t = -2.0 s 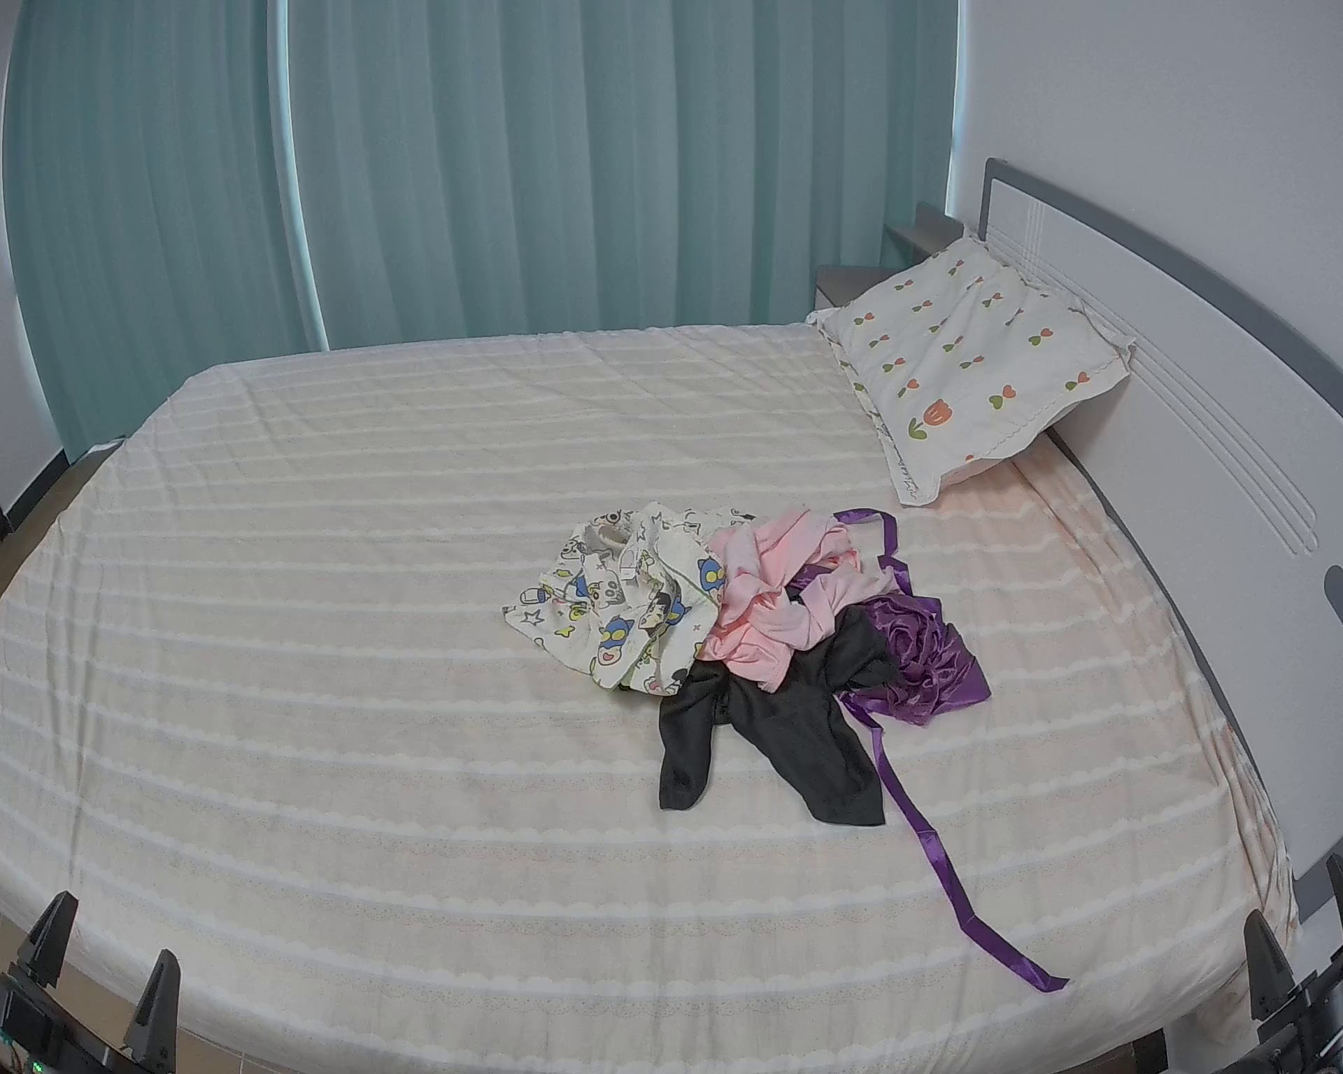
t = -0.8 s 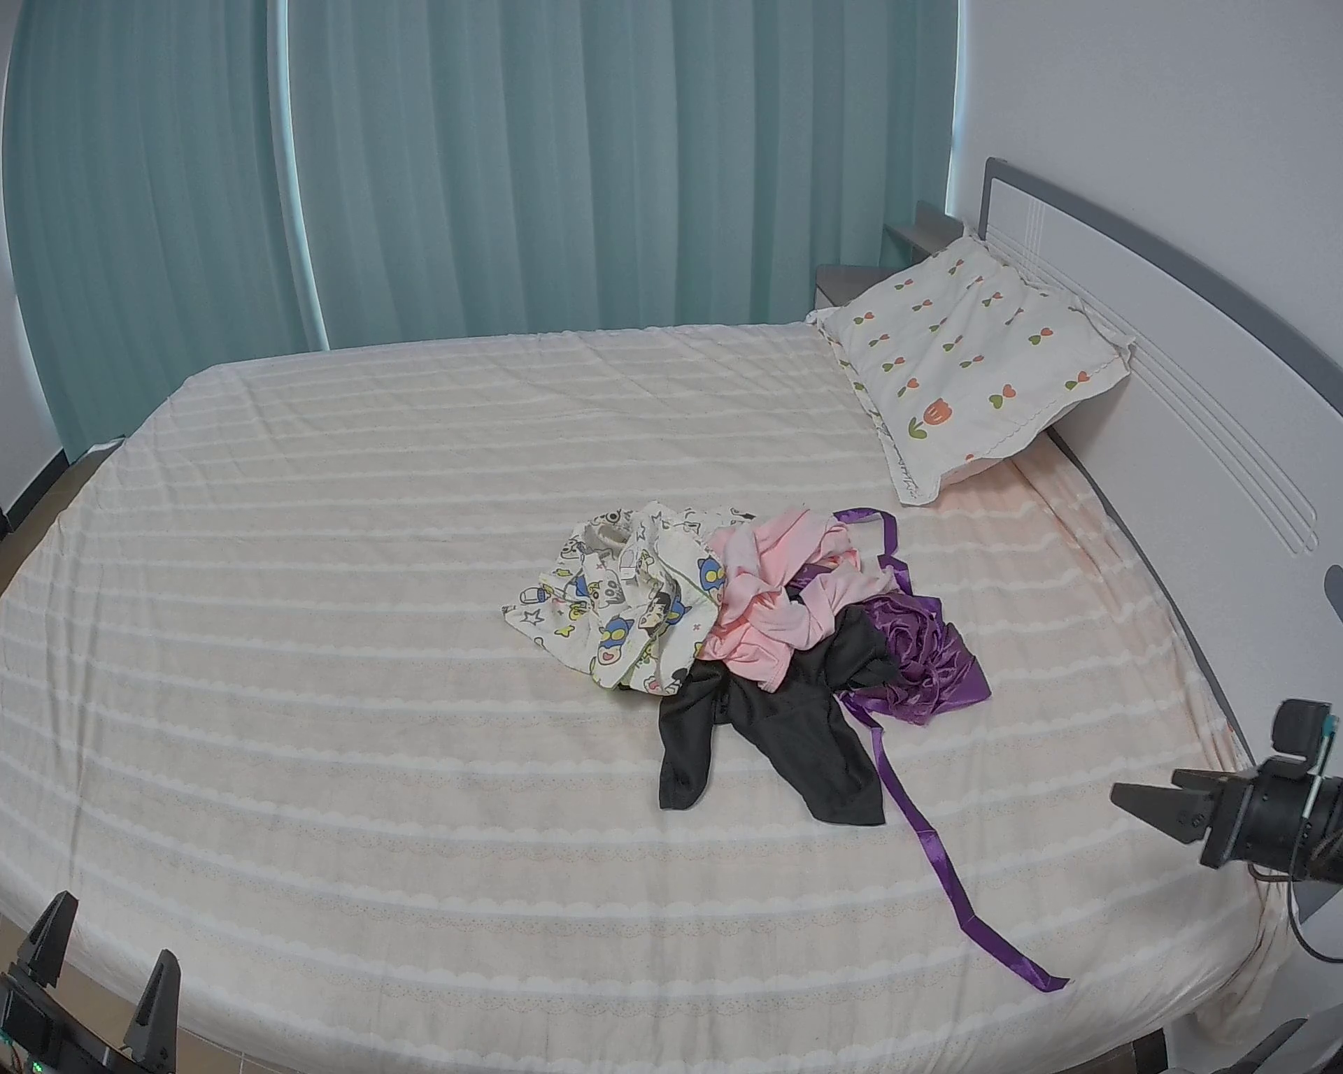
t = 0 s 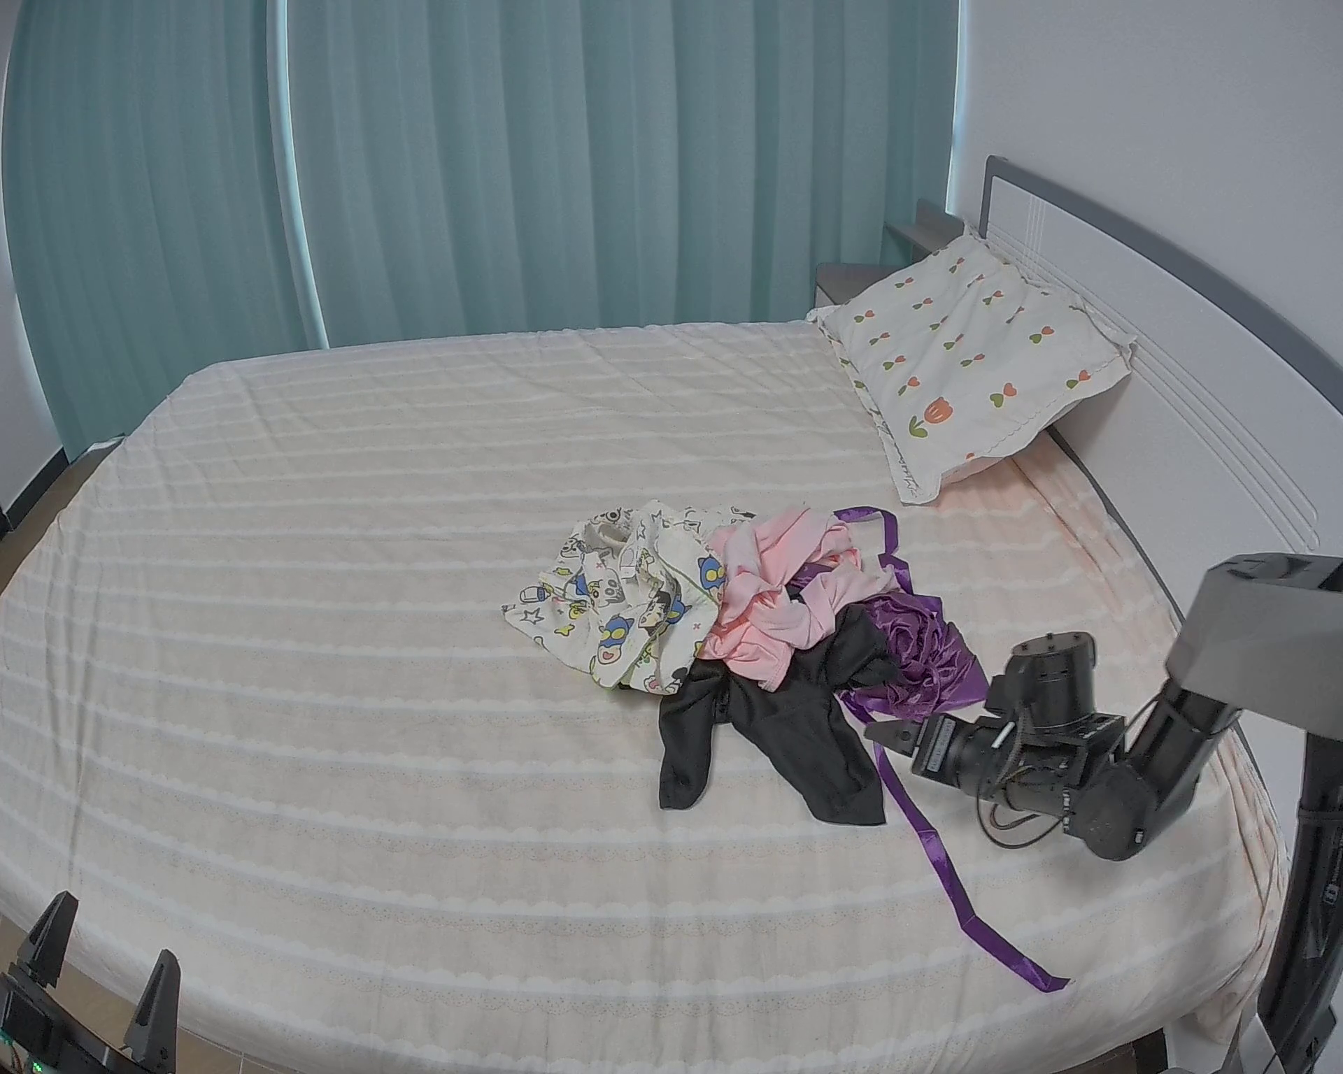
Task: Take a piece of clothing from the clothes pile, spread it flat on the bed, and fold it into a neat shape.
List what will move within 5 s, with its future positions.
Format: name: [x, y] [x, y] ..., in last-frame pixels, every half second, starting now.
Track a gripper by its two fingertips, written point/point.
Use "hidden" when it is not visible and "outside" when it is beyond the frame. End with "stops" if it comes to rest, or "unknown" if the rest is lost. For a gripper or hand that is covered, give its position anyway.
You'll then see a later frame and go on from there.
black T-shirt: [781, 709] [781, 709] [784, 708] [799, 707] [813, 709] [820, 712] [825, 719] [827, 725] stops
robot's left gripper: [71, 896]/[167, 952] [71, 896]/[167, 952] [71, 896]/[167, 952] [71, 896]/[167, 952] [60, 837]/[146, 918] [226, 834]/[318, 903] [382, 825]/[485, 851] [509, 767]/[615, 759] [586, 740]/[680, 723] [634, 752]/[724, 737] [656, 763]/[730, 754]
robot's right gripper: [872, 730]/[944, 758] [803, 747]/[877, 769] [824, 776]/[832, 777] [868, 773]/[873, 775] [891, 770]/[895, 772] [895, 775]/[900, 777] [910, 795]/[914, 797] [911, 804]/[915, 806] [892, 825]/[896, 827] stops

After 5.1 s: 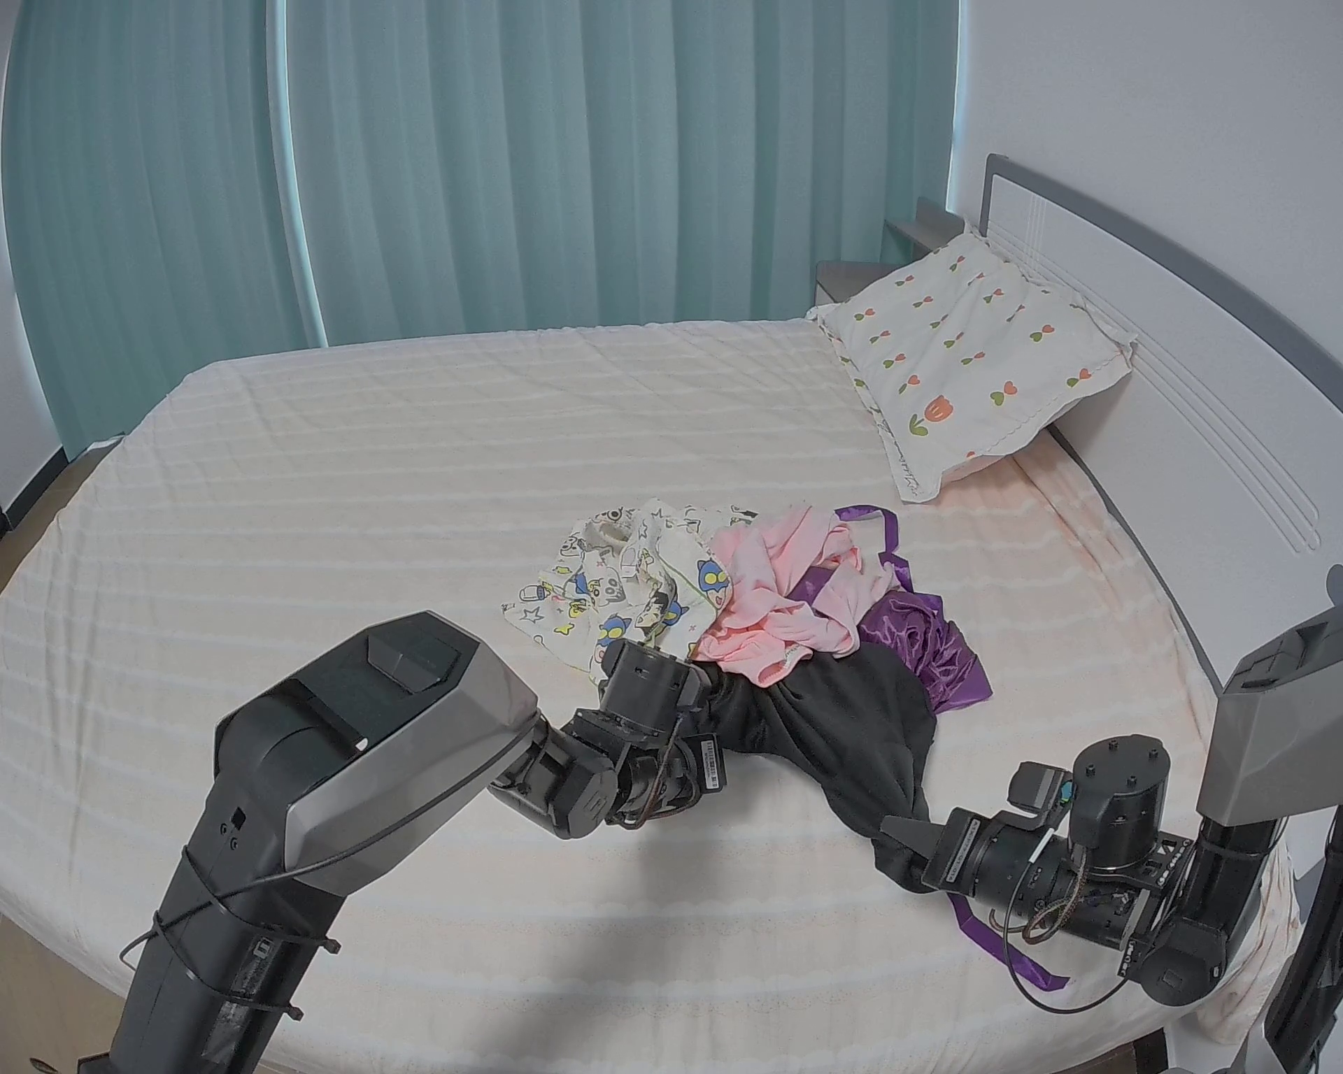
black T-shirt: [825, 734] [804, 706] [784, 677] [766, 676] [755, 782] [755, 773] [755, 768] [761, 767] [774, 766] [791, 764] [799, 767]
robot's left gripper: [671, 764]/[711, 759] [653, 795]/[659, 793] [642, 623]/[648, 620] [557, 536]/[563, 531] [580, 666]/[586, 663] [565, 731]/[570, 728] [562, 737]/[568, 733] [562, 734]/[567, 730] [555, 716]/[560, 712] stops
robot's right gripper: [889, 821]/[893, 822] [889, 814]/[894, 816] [910, 578]/[913, 581] [994, 466]/[994, 471] [921, 641]/[923, 645] [922, 659]/[924, 663] stops

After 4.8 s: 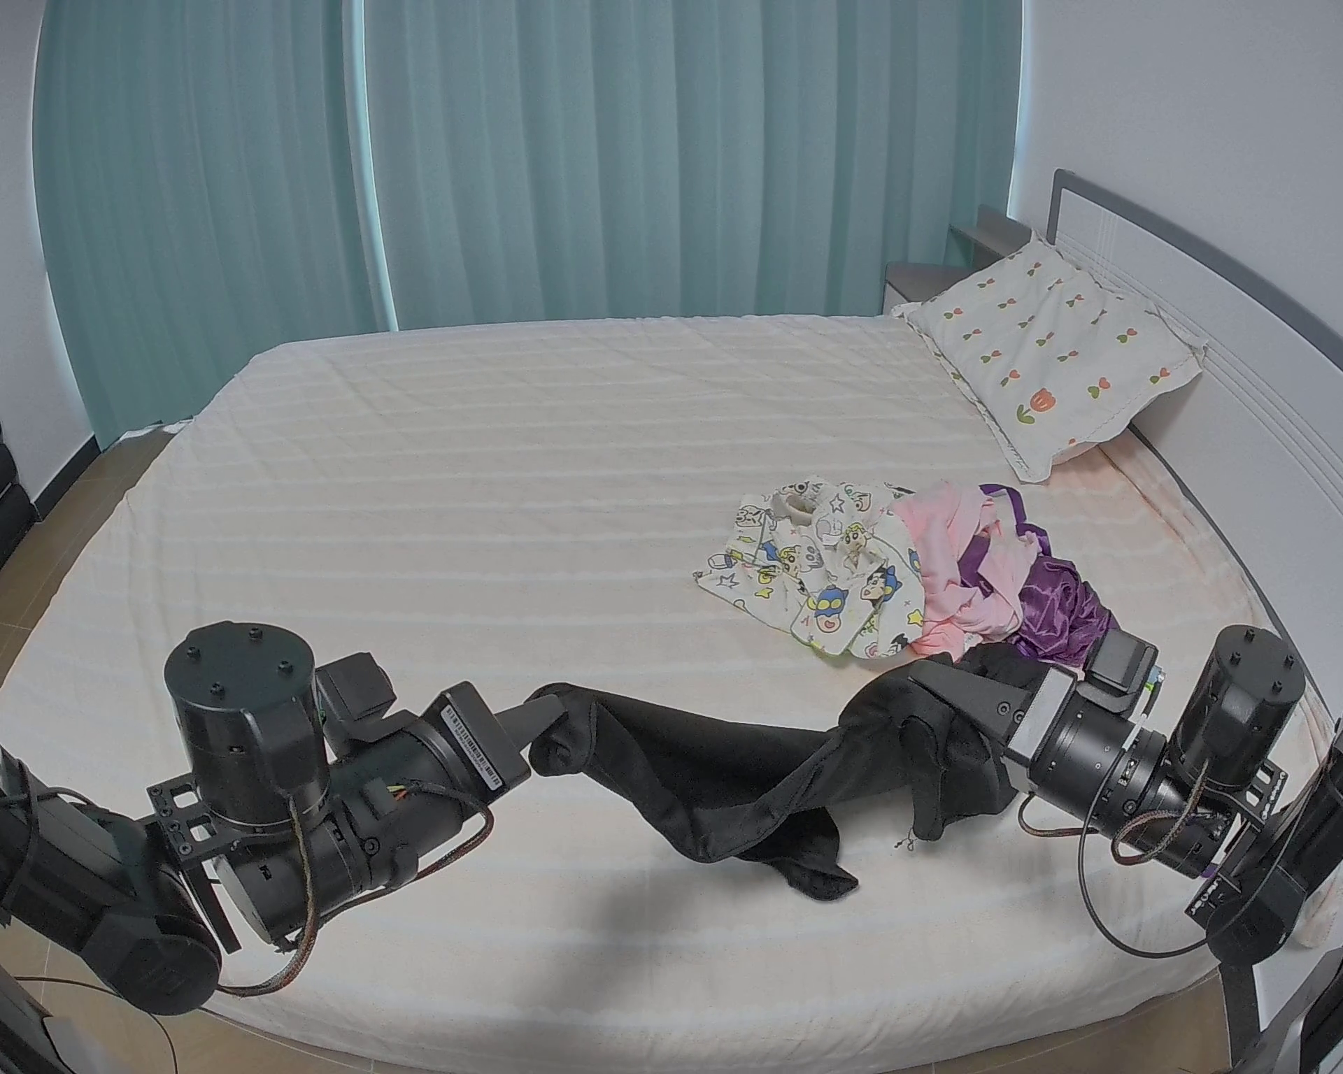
black T-shirt: [797, 764] [802, 772] [808, 776] [805, 771] [791, 747] [781, 726] [769, 708] [754, 700] [739, 692] [734, 755] [739, 818]
robot's left gripper: [550, 710]/[555, 706] [549, 708]/[554, 704] [548, 710]/[553, 706] [551, 712]/[556, 708] [497, 672]/[501, 667] [336, 505]/[336, 497] [392, 492]/[395, 484] [466, 525]/[470, 519] [463, 520]/[467, 514] [489, 537]/[492, 532] [528, 576]/[531, 572]
robot's right gripper: [920, 668]/[922, 671] [920, 666]/[922, 669] [918, 666]/[920, 669] [938, 677]/[940, 680] [1048, 674]/[1048, 677] [1257, 380]/[1249, 387] [1052, 296]/[1051, 303] [976, 349]/[977, 354] [959, 321]/[960, 326] [931, 382]/[932, 386] [886, 443]/[909, 490]

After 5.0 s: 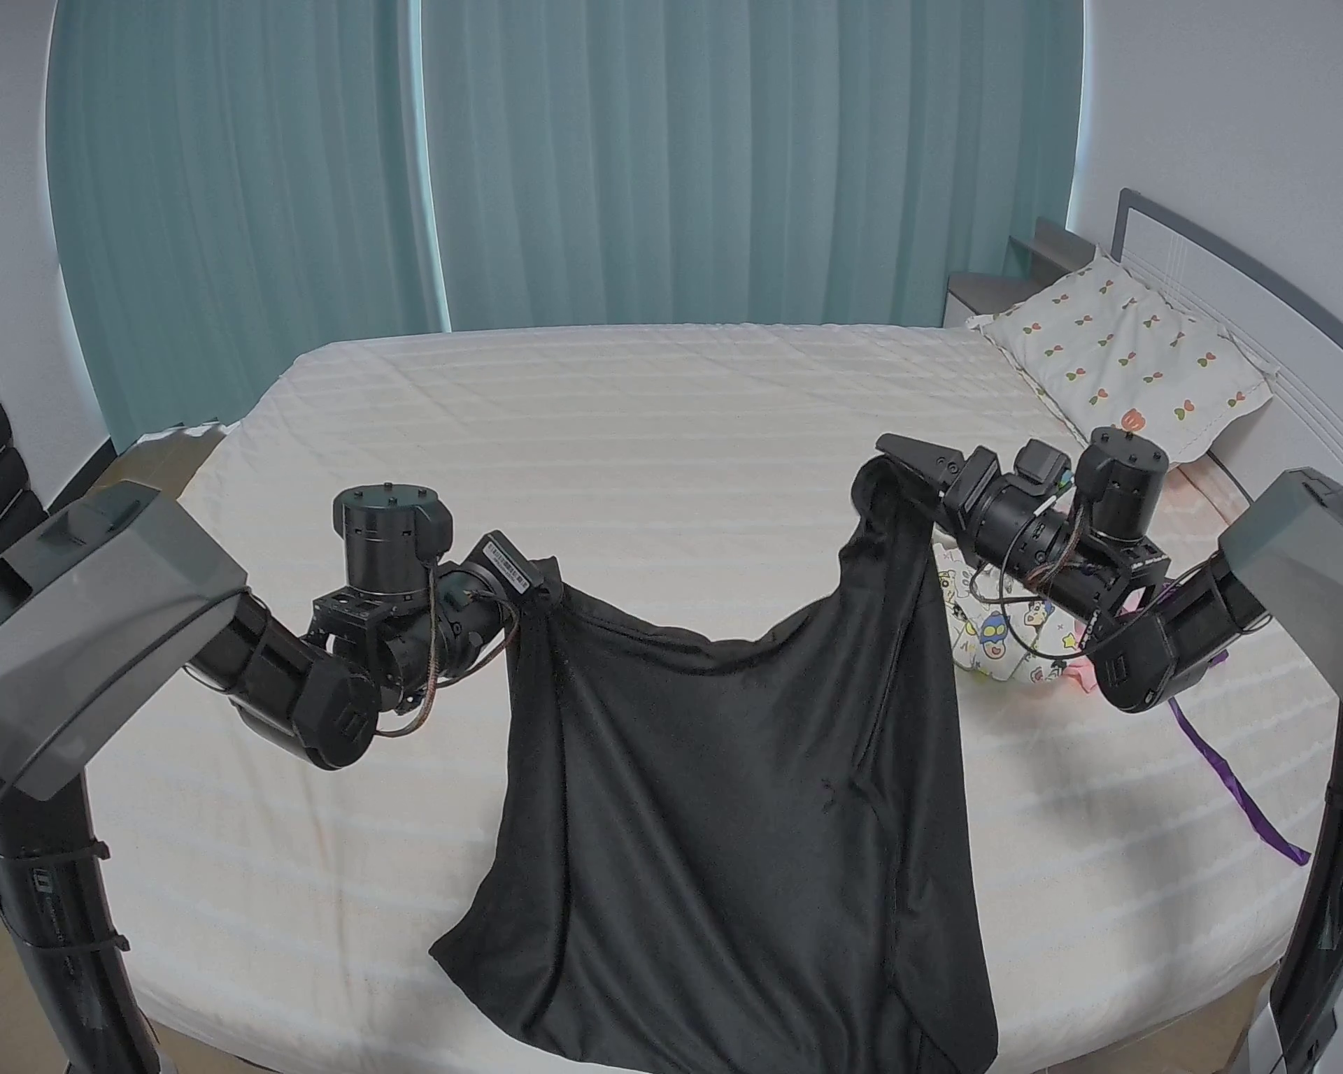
black T-shirt: [739, 818] [737, 847] [735, 875] [734, 881] [734, 881] [730, 881] [719, 882] [711, 882] [718, 877] stops
robot's left gripper: [528, 576]/[531, 572] [518, 651]/[552, 617] [425, 673]/[493, 615] [442, 869]/[524, 830] [423, 941]/[518, 925] [453, 969]/[469, 968] [396, 1039]/[402, 1039] [385, 1060]/[391, 1061] stops
robot's right gripper: [886, 443]/[909, 490] [881, 525]/[917, 581] [896, 646]/[951, 688] [883, 737]/[953, 763] [880, 760]/[952, 782] [875, 763]/[947, 783] [822, 756]/[903, 764] [847, 758]/[852, 758] [954, 690]/[958, 691] [971, 679]/[1028, 698] [985, 711]/[1045, 733]

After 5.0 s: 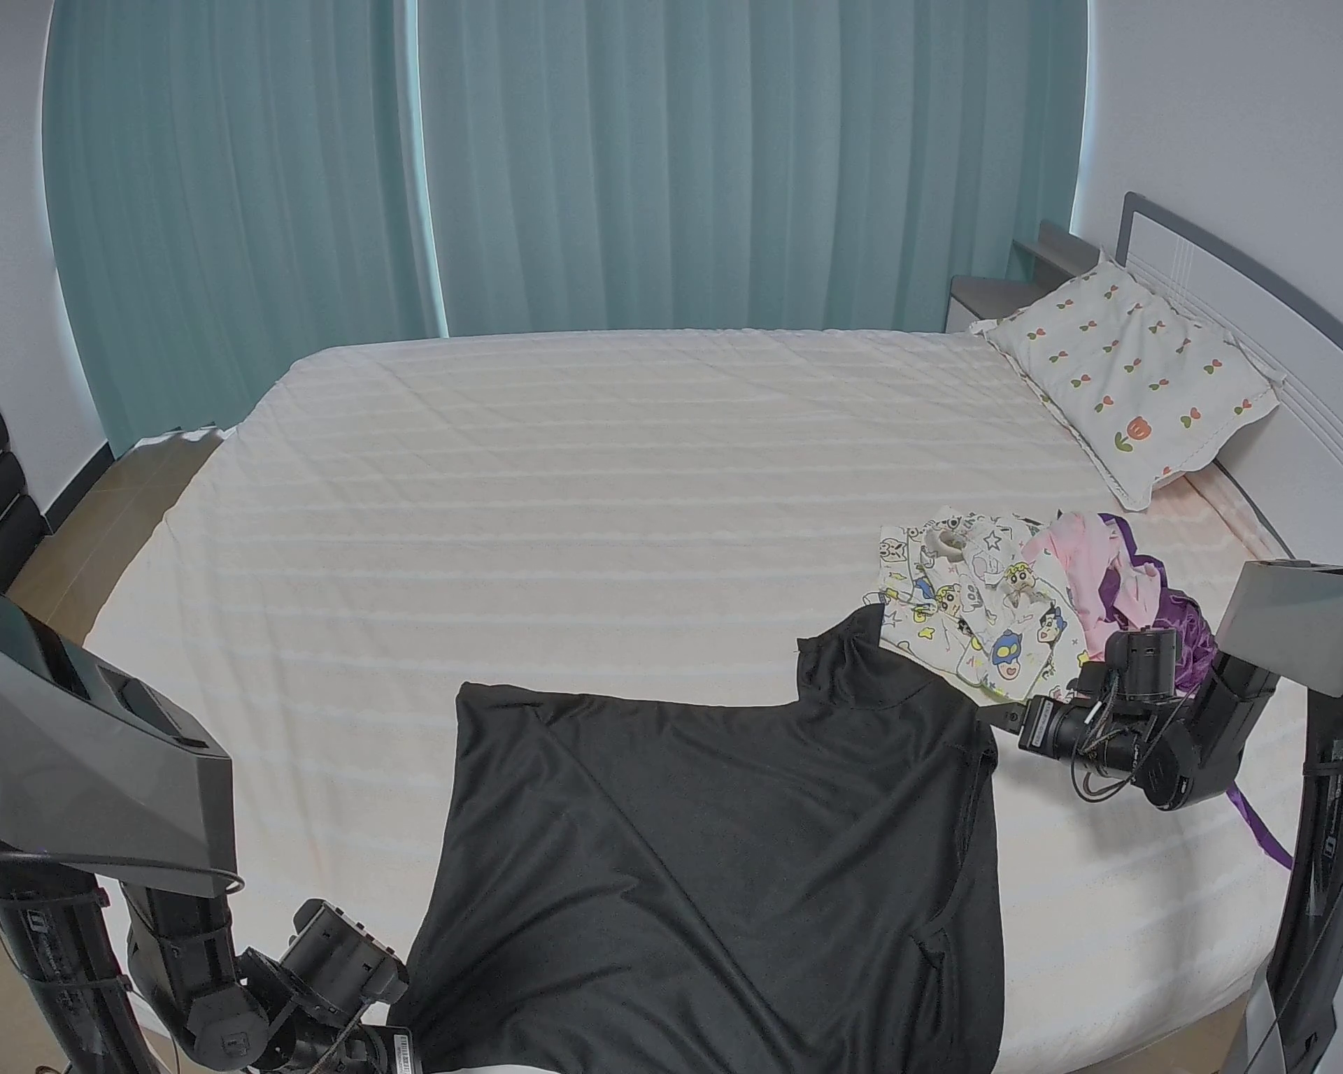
black T-shirt: [724, 875] [724, 875] [724, 875] [724, 850] [724, 840] [749, 842] [767, 847] [770, 847] [755, 860] [737, 876] [725, 887]
robot's left gripper: [388, 1062]/[394, 1062] [345, 1056]/[448, 1063] [374, 1009]/[469, 991] [395, 1023]/[485, 995] [396, 1032]/[487, 1005] [396, 1036]/[487, 1009] [396, 1039]/[487, 1013] [414, 970]/[498, 927] [428, 931]/[508, 878] [443, 957]/[524, 906] [446, 902]/[519, 839]
robot's right gripper: [985, 711]/[1045, 733] [998, 738]/[1056, 765] [969, 827]/[1032, 841] [910, 884]/[988, 880] [957, 872]/[964, 871] [1070, 863]/[1074, 863] [1111, 871]/[1117, 871] [1088, 780]/[1149, 800] [1040, 745]/[1091, 786] [1026, 758]/[1078, 799] [1019, 767]/[1073, 806]

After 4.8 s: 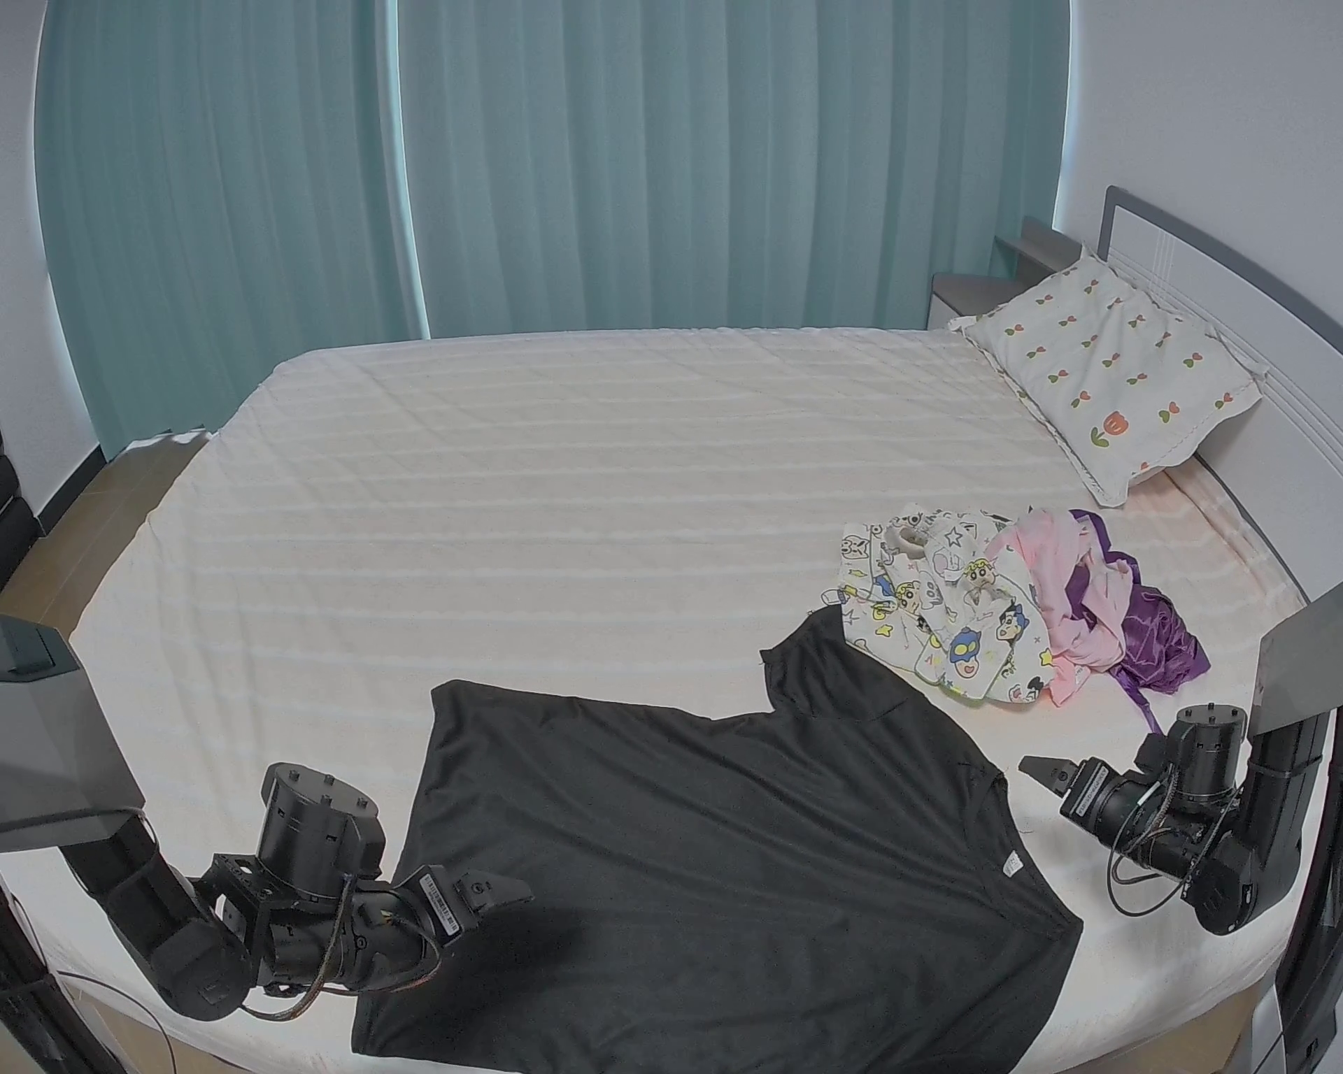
black T-shirt: [726, 885] [723, 890] [722, 892] [711, 889] [694, 886] [685, 885] [679, 885] [678, 885] [679, 884] [681, 877] [682, 873]
robot's left gripper: [447, 949]/[525, 893] [429, 777]/[495, 710] [418, 700]/[480, 643] [426, 721]/[488, 676] [396, 692]/[400, 689] [363, 682]/[368, 678] [358, 718]/[409, 660] [379, 727]/[423, 660] stops
robot's right gripper: [1024, 762]/[1077, 802] [1014, 775]/[1069, 813] [1003, 786]/[1060, 821] [996, 794]/[1054, 828] [994, 796]/[1052, 829] [990, 764]/[1047, 799] [926, 647]/[984, 686] [831, 658]/[900, 676] [843, 673]/[847, 674] [870, 627]/[874, 628] [853, 629]/[918, 654]

